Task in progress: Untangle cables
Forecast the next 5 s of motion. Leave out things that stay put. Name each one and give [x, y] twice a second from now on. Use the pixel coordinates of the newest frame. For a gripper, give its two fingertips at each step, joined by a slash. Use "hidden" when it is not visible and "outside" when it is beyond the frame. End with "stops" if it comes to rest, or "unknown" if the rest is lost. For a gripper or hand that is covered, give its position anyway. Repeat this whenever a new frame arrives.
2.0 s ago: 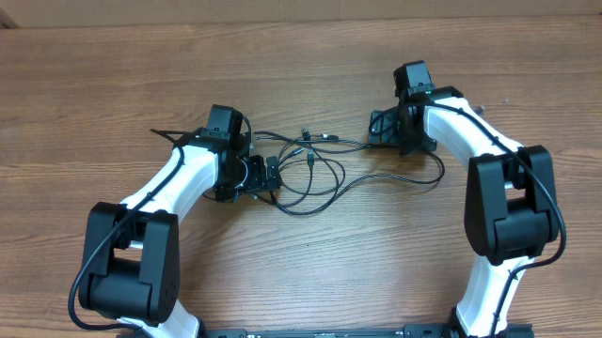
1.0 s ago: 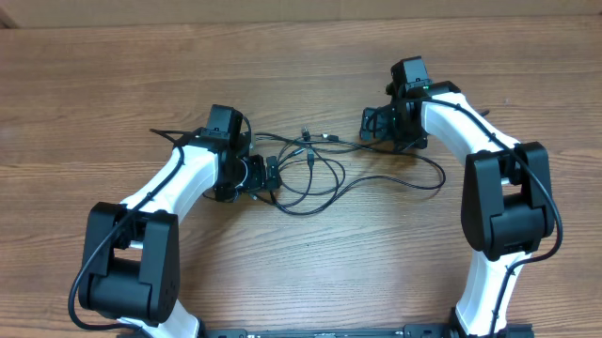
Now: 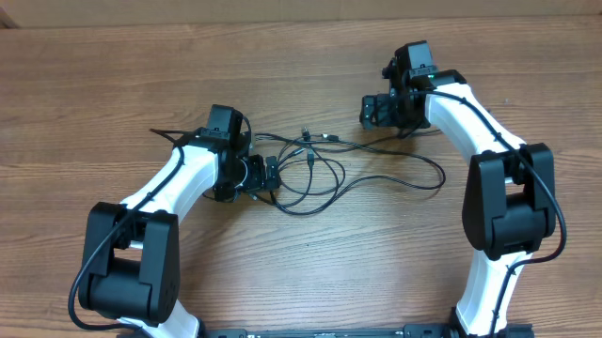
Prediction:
looped black cable: [350, 173] [350, 173] [350, 173] [350, 173] [349, 174] [348, 175] [341, 181] stops
long black cable: [322, 154] [322, 154] [322, 155] [322, 157] [322, 160] [322, 162] [317, 175] [314, 183] stops
robot's right gripper: [363, 120]/[401, 120] [372, 116]/[412, 115] [374, 129]/[413, 127] [377, 132]/[416, 131] [382, 138]/[421, 143] [378, 154]/[416, 161] [348, 178]/[377, 197] [338, 187]/[361, 213] [375, 167]/[413, 182] [419, 142]/[461, 151] [454, 147]/[496, 162]

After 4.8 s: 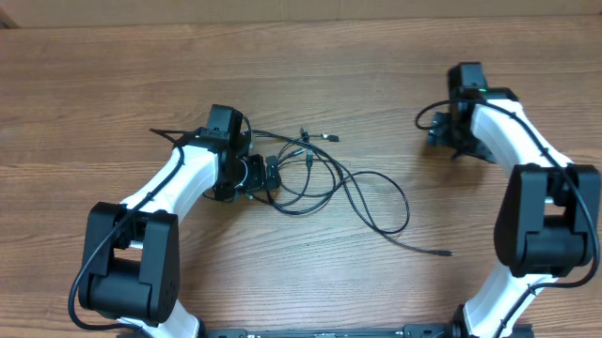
robot's left gripper: [242, 191]/[280, 181] [241, 193]/[279, 183] [245, 164]/[286, 153] [301, 164]/[345, 165] [326, 162]/[370, 167] [325, 162]/[355, 165] [317, 184]/[337, 187] [315, 191]/[331, 193] [317, 194]/[333, 196] [314, 199]/[330, 201] [315, 200]/[329, 202]

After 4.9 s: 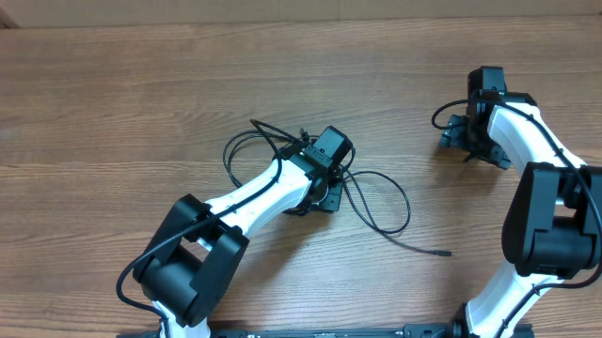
short black cable: [309, 169] [309, 169] [308, 171] [309, 167] [326, 141] [333, 125] [314, 116] [277, 114] [279, 133] [299, 180] [303, 191]
looped black cable: [339, 183] [339, 183] [339, 183] [342, 180] [365, 171] [375, 164] [371, 159] [364, 156] [362, 157] [363, 164] [363, 165]
long black cable: [314, 184] [314, 184] [314, 184] [315, 182] [343, 167] [359, 157] [354, 153] [341, 154] [337, 160] [338, 167] [339, 169]
robot's left gripper: [315, 200]/[329, 202] [318, 200]/[327, 201] [321, 201]/[323, 201] [325, 194]/[325, 194] [352, 117]/[352, 117] [337, 80]/[337, 80] [301, 63]/[301, 63] [256, 41]/[257, 41] [265, 102]/[266, 102] [272, 141]/[275, 142] [278, 145]/[293, 148]
robot's right gripper: [453, 145]/[495, 160] [453, 145]/[495, 160] [453, 145]/[495, 160] [453, 145]/[495, 160] [453, 145]/[495, 160] [453, 145]/[494, 160] [453, 132]/[494, 148] stops

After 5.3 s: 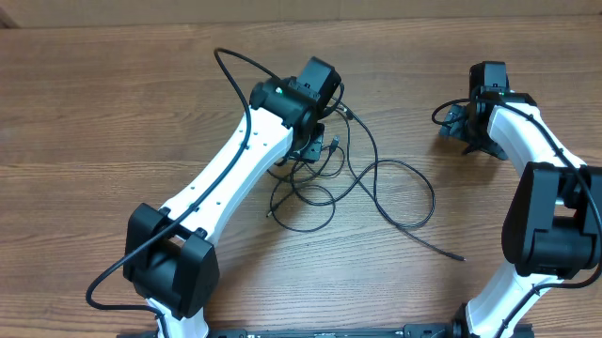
robot's left gripper: [282, 147]/[305, 150] [291, 152]/[312, 155] [303, 155]/[318, 157] [314, 156]/[315, 156] [311, 155]/[320, 156] [319, 158]/[329, 160] [329, 164]/[339, 166] [331, 162]/[340, 164] [336, 168]/[344, 169] stops

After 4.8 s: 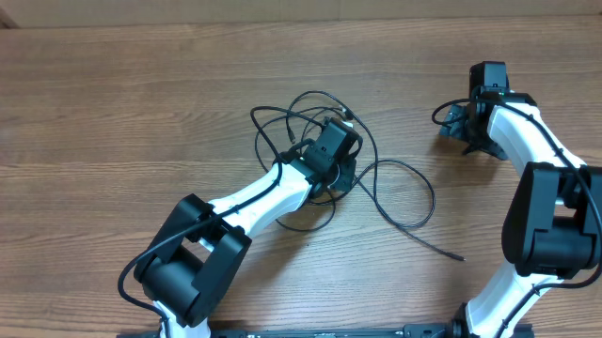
short black cable: [304, 191] [304, 191] [305, 185] [304, 160] [273, 136] [241, 113] [176, 146] [125, 183] [122, 204] [167, 214] [182, 218]
robot's left gripper: [335, 166]/[343, 168] [336, 168]/[345, 169] [340, 168]/[340, 169] [355, 107]/[355, 107] [332, 58]/[332, 58] [256, 53]/[256, 53] [133, 76]/[134, 76] [119, 122]/[119, 122] [142, 145]/[143, 145] [148, 179]/[154, 176] [159, 203]/[169, 194]

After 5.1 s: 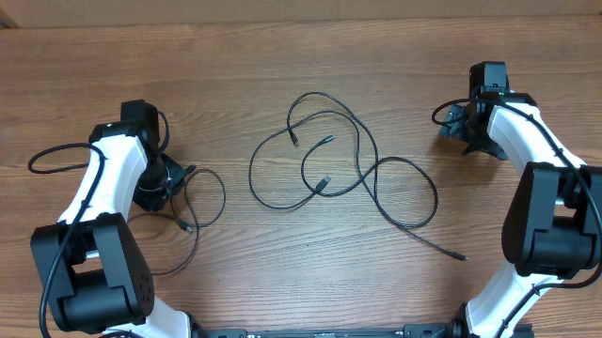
short black cable: [182, 218] [183, 215] [183, 213] [172, 191] [118, 89] [99, 99] [118, 133] [118, 143] stops
robot's left gripper: [163, 207]/[174, 196] [169, 222]/[185, 205] [178, 213]/[181, 209] [166, 184]/[166, 184] [101, 77]/[101, 77] [97, 80]/[98, 80] [122, 123]/[122, 123] [110, 134]/[130, 126] [111, 139]/[150, 122] [111, 174]/[148, 151] [164, 173]/[164, 173]

